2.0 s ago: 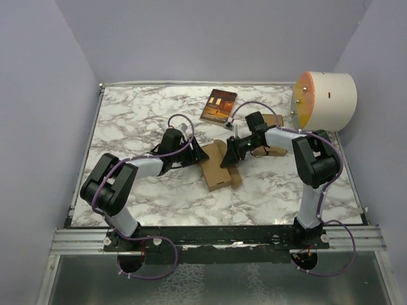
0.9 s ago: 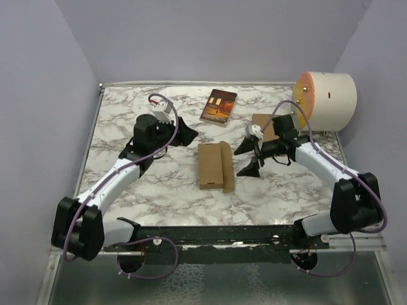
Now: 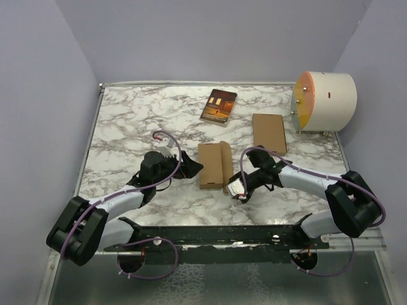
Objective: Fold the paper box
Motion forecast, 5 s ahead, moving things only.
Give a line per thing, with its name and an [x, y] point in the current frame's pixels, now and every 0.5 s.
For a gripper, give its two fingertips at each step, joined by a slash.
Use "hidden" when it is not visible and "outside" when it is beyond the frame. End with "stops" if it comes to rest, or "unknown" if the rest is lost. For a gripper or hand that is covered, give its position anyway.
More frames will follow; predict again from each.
robot's right gripper: [232, 197]/[226, 186] [227, 194]/[224, 189] [226, 191]/[224, 187] [226, 190]/[225, 188] [226, 186]/[225, 185] stops

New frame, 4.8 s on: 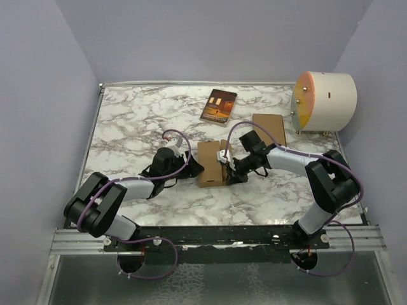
brown cardboard box with flap: [214, 163] [215, 163] [217, 163] [220, 162] [220, 162] [221, 163] [221, 163] [221, 163] [223, 164] stops
robot's left gripper: [192, 168]/[202, 167] [192, 167]/[203, 166] [193, 167]/[205, 165] [195, 165]/[208, 163] [193, 162]/[208, 162] [192, 153]/[209, 155] [197, 150]/[210, 154] [207, 149]/[216, 153] [211, 149]/[219, 154] [212, 150]/[220, 154] [215, 152]/[223, 157]
robot's right gripper: [226, 184]/[226, 183] [226, 184]/[226, 182] [226, 184]/[226, 183] [225, 185]/[225, 182] [233, 181]/[233, 175] [239, 166]/[240, 165] [242, 171]/[242, 170] [244, 187]/[241, 179] [236, 190]/[232, 178] [232, 185]/[230, 178] [229, 183]/[228, 179]

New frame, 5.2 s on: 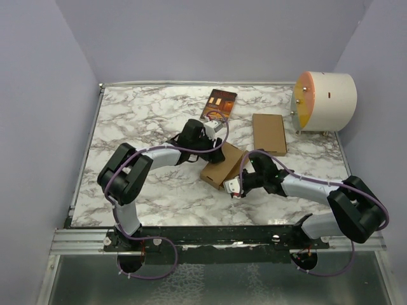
brown cardboard box with flap: [224, 166] [224, 168] [224, 168] [224, 168] [224, 168] [223, 175] [222, 191] [221, 204] stops
robot's left gripper: [217, 154]/[224, 159] [208, 146]/[219, 154] [205, 149]/[222, 164] [208, 153]/[220, 164] [218, 138]/[223, 143] [223, 142]/[225, 144] [237, 163]/[238, 166] [236, 178]/[236, 182] [229, 166]/[230, 169] [211, 207]/[212, 208] [211, 208]/[213, 209]
robot's right gripper: [227, 186]/[226, 182] [228, 191]/[224, 183] [247, 158]/[249, 147] [252, 155]/[257, 152] [255, 152]/[259, 150] [257, 150]/[260, 149] [260, 151]/[262, 146] [259, 158]/[260, 152] [256, 166]/[256, 157] [245, 175]/[244, 165] [245, 175]/[244, 165]

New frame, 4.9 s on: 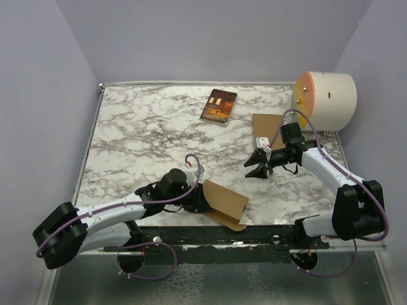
brown cardboard box with flap: [221, 204] [224, 199] [227, 195] [230, 191] [230, 191] [230, 191] [230, 191] stops
robot's left gripper: [210, 209]/[212, 210] [216, 196]/[219, 197] [219, 168]/[222, 169] [211, 175]/[211, 200] [217, 184]/[209, 205] [217, 182]/[211, 200] [218, 183]/[211, 198] [219, 182]/[213, 197] stops
robot's right gripper: [245, 175]/[244, 165] [245, 175]/[244, 165] [246, 176]/[244, 166] [246, 177]/[245, 166] [247, 179]/[245, 168] [247, 178]/[244, 167] [253, 200]/[245, 183] [256, 221]/[248, 212] [247, 223]/[242, 218] [245, 220]/[242, 217] [242, 219]/[241, 218]

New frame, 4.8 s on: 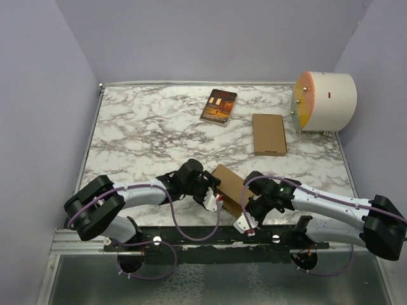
robot's left gripper: [220, 182]/[214, 196] [220, 181]/[215, 196] [220, 181]/[215, 196] [221, 181]/[215, 196] [221, 181]/[215, 195] [222, 180]/[216, 194] [223, 180]/[218, 194] [222, 180]/[216, 199] [221, 178]/[216, 201] [246, 200]/[240, 224] [248, 196]/[243, 218]
robot's right gripper: [243, 219]/[242, 218] [239, 217]/[238, 216] [237, 216]/[236, 215] [239, 214]/[238, 214] [241, 212]/[240, 211] [245, 207]/[244, 206] [245, 202]/[242, 196] [245, 174]/[249, 158] [244, 171]/[247, 162] [243, 174]/[246, 166] [243, 174]/[246, 166]

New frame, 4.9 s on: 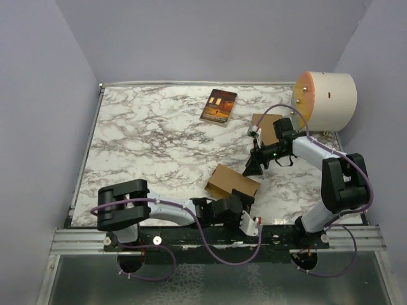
robot's left gripper: [247, 196]/[243, 218] [251, 194]/[248, 214] [249, 193]/[247, 211] [249, 195]/[249, 205] [252, 195]/[252, 199] [250, 190]/[250, 206] [244, 190]/[241, 209] [249, 192]/[247, 202] [252, 192]/[250, 201] [256, 188]/[254, 204] [257, 192]/[255, 201]
robot's right gripper: [243, 174]/[246, 166] [242, 175]/[245, 168] [242, 176]/[244, 169] [242, 176]/[243, 171] [242, 176]/[243, 171] [241, 177]/[243, 172] [241, 177]/[243, 172] [241, 177]/[242, 173] [239, 178]/[239, 175] stops

